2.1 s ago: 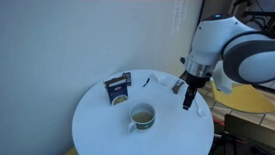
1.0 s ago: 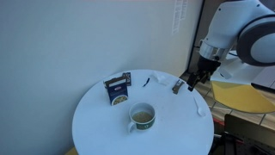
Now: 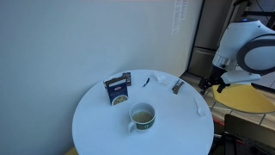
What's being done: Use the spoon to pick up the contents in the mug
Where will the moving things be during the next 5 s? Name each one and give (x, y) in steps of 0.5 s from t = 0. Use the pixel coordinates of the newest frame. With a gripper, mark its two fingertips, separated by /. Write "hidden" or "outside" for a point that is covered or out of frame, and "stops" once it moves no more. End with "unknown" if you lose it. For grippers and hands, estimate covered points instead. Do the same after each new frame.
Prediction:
white plastic spoon: (199, 108) (199, 108) (199, 108) (199, 108) (199, 108) (199, 108) (199, 108) (198, 108) (199, 104) (201, 93) (199, 79)
gripper: (217, 92)/(202, 94) (213, 93)/(198, 90) (213, 98)/(197, 96) (208, 98)/(192, 97) (204, 99)/(189, 98) (205, 101)/(189, 100) (202, 103)/(189, 102) (196, 102)/(192, 102) (196, 101)/(194, 101) (200, 85)/(198, 84) (197, 71)/(195, 71)

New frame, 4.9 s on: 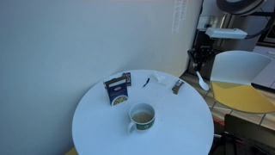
white plastic spoon: (202, 81) (191, 76) (176, 73) (157, 75) (152, 83) (146, 90) (140, 96) (134, 100) (134, 105) (134, 108) (134, 109)
gripper: (197, 71)/(195, 71) (195, 70)/(193, 70) (173, 58)/(171, 58) (152, 64)/(151, 65) (142, 77)/(140, 78) (139, 78)/(138, 78) (136, 85)/(135, 86) (128, 88)/(127, 89) (128, 94)/(126, 95) (129, 96)/(127, 98) (128, 99)/(127, 100)

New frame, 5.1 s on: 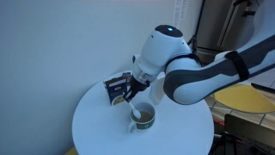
white plastic spoon: (135, 110) (137, 113) (140, 116) (145, 118) (150, 118) (153, 115) (155, 112) (155, 107) (157, 105) (160, 103) (163, 101)
green and white mug: (142, 117) (142, 117) (143, 118) (147, 119) (151, 119) (154, 117) stops
gripper: (129, 100)/(127, 101) (131, 103)/(129, 105) (134, 107)/(133, 109) (140, 110)/(139, 111) (146, 109)/(145, 110) (149, 106)/(148, 107) (151, 102)/(149, 103) (150, 96)/(148, 96) (150, 94)/(149, 94) (153, 93)/(151, 94) (157, 90)/(156, 90)

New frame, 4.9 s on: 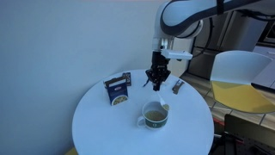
white plastic spoon: (162, 101) (170, 100) (177, 100) (182, 104) (185, 108) (185, 110) (184, 112) (184, 114) stops
gripper: (157, 90)/(155, 91) (164, 88)/(162, 89) (170, 90)/(169, 90) (175, 95)/(173, 95) (178, 99)/(177, 99) (181, 102)/(179, 102) (180, 103)/(179, 104) (180, 105)/(178, 106) (179, 106)/(178, 106) (182, 104)/(173, 105) (186, 89)/(172, 91)

